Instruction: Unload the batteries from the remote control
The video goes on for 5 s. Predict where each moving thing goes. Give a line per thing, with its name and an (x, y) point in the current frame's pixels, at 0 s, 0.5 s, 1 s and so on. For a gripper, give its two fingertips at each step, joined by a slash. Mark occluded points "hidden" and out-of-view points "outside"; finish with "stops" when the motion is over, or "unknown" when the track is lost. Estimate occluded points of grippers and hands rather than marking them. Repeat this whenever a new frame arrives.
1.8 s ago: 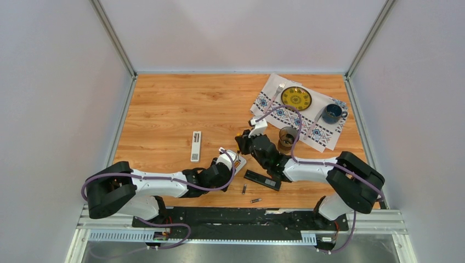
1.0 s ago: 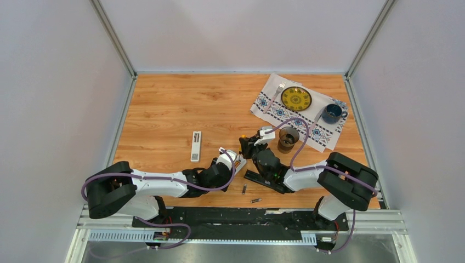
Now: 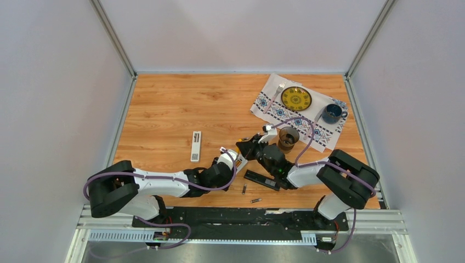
robot's right gripper: (238, 143)/(239, 143) (244, 138)/(245, 138) (243, 136)/(245, 136) (240, 137)/(242, 137) (240, 137)/(241, 137) (240, 137)/(241, 137) (241, 136)/(243, 136) (242, 135)/(243, 135) (243, 136)/(244, 136) (240, 140)/(241, 140) (240, 147)/(241, 147)

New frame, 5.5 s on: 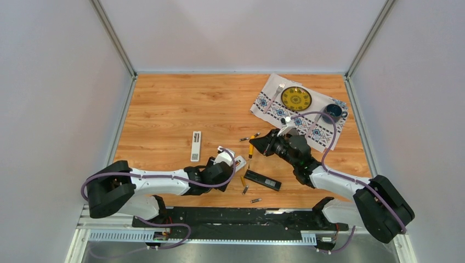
yellow-handled screwdriver: (251, 153) (251, 153) (251, 153) (251, 153) (250, 151) (246, 149) (243, 148) (243, 149) stops
orange battery: (243, 181) (243, 181) (241, 181) (235, 187) stops
robot's left gripper: (215, 174)/(226, 180) (206, 172)/(221, 180) (208, 166)/(222, 173) (214, 160)/(227, 166) (213, 163)/(225, 167) (220, 173)/(227, 175) (231, 173)/(233, 173) (234, 174)/(235, 174) (228, 175)/(230, 175) (228, 178)/(230, 179) (226, 163)/(237, 168)
robot's right gripper: (251, 140)/(252, 140) (251, 141)/(252, 140) (252, 141)/(253, 141) (252, 141)/(253, 141) (251, 141)/(252, 140) (244, 135)/(245, 135) (244, 136)/(245, 136) (244, 137)/(245, 137) (238, 134)/(240, 134) stops

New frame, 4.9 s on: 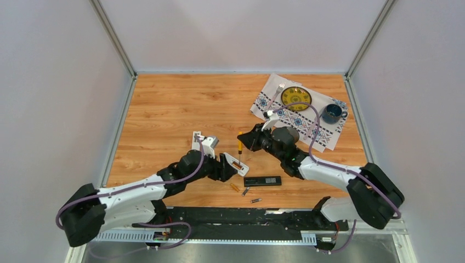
yellow-handled screwdriver: (240, 148) (237, 152) (235, 154) (226, 153) (224, 153) (225, 154) (226, 155) (233, 152) (239, 148) stops
robot's left gripper: (226, 167)/(237, 170) (230, 156)/(239, 163) (237, 163)/(237, 163) (227, 163)/(227, 163) (224, 163)/(224, 163) (225, 165)/(225, 165) (224, 163)/(227, 167) (219, 164)/(226, 171) (227, 172)/(227, 172) (231, 173)/(231, 173) (236, 171)/(236, 171)
robot's right gripper: (239, 136)/(240, 136) (234, 141)/(235, 140) (234, 144)/(236, 143) (234, 142)/(243, 135) (228, 147)/(232, 141) (224, 151)/(227, 148) (224, 148)/(224, 148) (233, 141)/(234, 141) (240, 138)/(242, 138) (241, 141)/(243, 141) (240, 142)/(242, 142)

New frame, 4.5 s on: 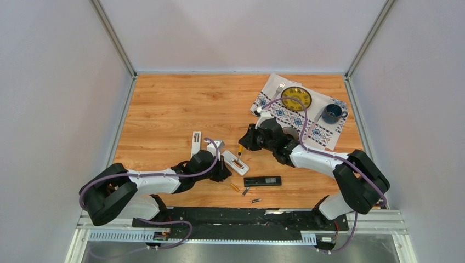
yellow-handled screwdriver: (240, 150) (240, 150) (240, 150) (242, 150) (242, 154) (243, 156) (245, 156) (246, 155) (248, 155) (250, 155) (252, 153)
white remote control: (235, 163) (235, 163) (235, 163) (235, 163) (238, 166) (240, 168) (241, 169) (244, 168) (245, 167) stops
orange battery: (238, 163) (239, 163) (238, 163) (238, 163) (239, 167) (239, 171) (240, 171) (246, 170) (247, 169) stops
robot's left gripper: (231, 173)/(231, 173) (237, 171)/(237, 171) (236, 170)/(236, 170) (233, 169)/(233, 169) (232, 166)/(232, 166) (234, 163)/(234, 163) (232, 168)/(232, 168) (239, 173)/(239, 173) (242, 175)/(242, 175) (244, 174)/(244, 174) (245, 173)/(245, 173)
robot's right gripper: (241, 141)/(242, 141) (240, 142)/(242, 142) (241, 143)/(242, 143) (242, 143)/(243, 144) (244, 146)/(245, 146) (244, 148)/(245, 148) (246, 147)/(247, 147) (244, 146)/(245, 145) (243, 146)/(245, 146) (250, 148)/(251, 148) (253, 143)/(254, 143)

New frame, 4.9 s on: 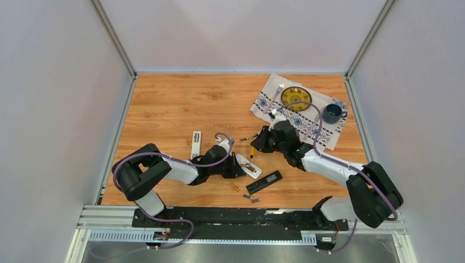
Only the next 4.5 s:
yellow-handled screwdriver: (252, 153) (251, 153) (247, 151) (242, 149) (242, 146) (235, 151) (228, 156) (221, 160) (218, 158) (214, 155)
orange battery: (249, 167) (249, 166) hidden hidden (237, 137) hidden hidden hidden hidden (235, 128)
robot's left gripper: (245, 173)/(245, 173) (245, 173)/(245, 173) (245, 172)/(245, 172) (242, 171)/(242, 171) (236, 171)/(237, 171) (214, 158)/(225, 159) (188, 161)/(202, 161) (186, 160)/(204, 162) (185, 152)/(204, 155) (191, 145)/(210, 149)
robot's right gripper: (252, 144)/(254, 144) (251, 143)/(253, 143) (248, 144)/(250, 144) (244, 139)/(245, 139) (243, 136)/(245, 136) (243, 139)/(244, 139) (229, 144)/(230, 143) (218, 150)/(225, 149) (218, 146)/(235, 143) (244, 127)/(263, 124)

